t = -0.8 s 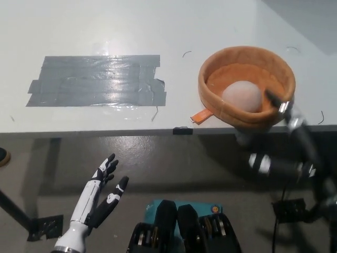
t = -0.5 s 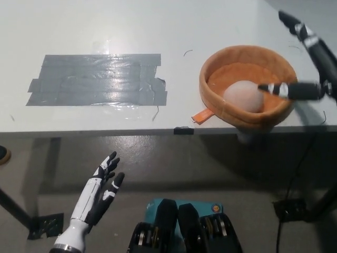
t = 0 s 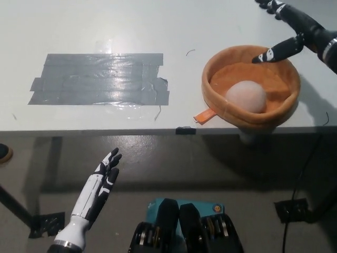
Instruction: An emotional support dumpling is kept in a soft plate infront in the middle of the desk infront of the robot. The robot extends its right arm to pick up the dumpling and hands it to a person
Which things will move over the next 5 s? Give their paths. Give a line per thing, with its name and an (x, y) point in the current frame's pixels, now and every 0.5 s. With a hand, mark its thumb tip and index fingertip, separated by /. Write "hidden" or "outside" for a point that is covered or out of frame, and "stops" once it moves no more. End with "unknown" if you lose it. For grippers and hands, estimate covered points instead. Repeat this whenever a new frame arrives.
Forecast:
pale pink plush dumpling: (245, 97) (245, 97) (245, 97) (245, 97) (242, 101) (239, 107) (245, 105) (256, 97) (262, 75) (262, 19) (246, 13)
soft orange plush plate: (250, 87) (250, 87) (250, 87) (250, 87) (251, 89) (253, 93) (262, 99) (275, 97) (280, 93) stops
left robot hand: (117, 168)/(117, 148) (117, 166)/(118, 145) (118, 163)/(120, 142) (118, 162)/(119, 141) (117, 161)/(119, 140) (117, 158)/(118, 137) (116, 154)/(118, 133) (115, 149)/(117, 129) (115, 146)/(116, 125) (115, 144)/(116, 123) (116, 148)/(117, 128)
right robot hand: (252, 61)/(253, 0) (245, 85)/(238, 32) (240, 105)/(227, 59) (244, 107)/(234, 61) (236, 114)/(227, 69) (224, 120)/(218, 81) (226, 109)/(229, 81) (241, 88)/(245, 71) (253, 56)/(255, 40) (262, 0)/(266, 0) (244, 0)/(248, 0)

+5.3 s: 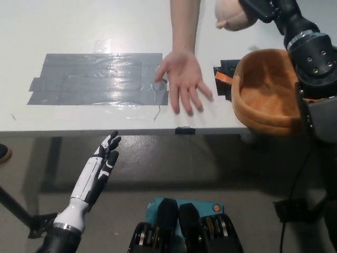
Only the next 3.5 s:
pale pink plush dumpling: (237, 9) (215, 36) (173, 61) (174, 69) hidden hidden hidden hidden
left robot hand: (116, 151)/(117, 131) (119, 155)/(120, 135) (121, 151)/(122, 131) (121, 150)/(123, 130) (122, 145)/(124, 125) (122, 144)/(124, 125) (123, 138)/(124, 119) (122, 143)/(124, 124)
right robot hand: (233, 0)/(237, 0) (213, 4)/(215, 0) (168, 35)/(174, 14) (163, 59)/(180, 24) (178, 13)/(207, 5) (183, 35)/(225, 0) (203, 155)/(231, 85) (210, 188)/(229, 131)
human hand: (156, 81)/(176, 112) (154, 95)/(174, 121) (150, 84)/(170, 102) (153, 75)/(165, 98) outside outside outside outside

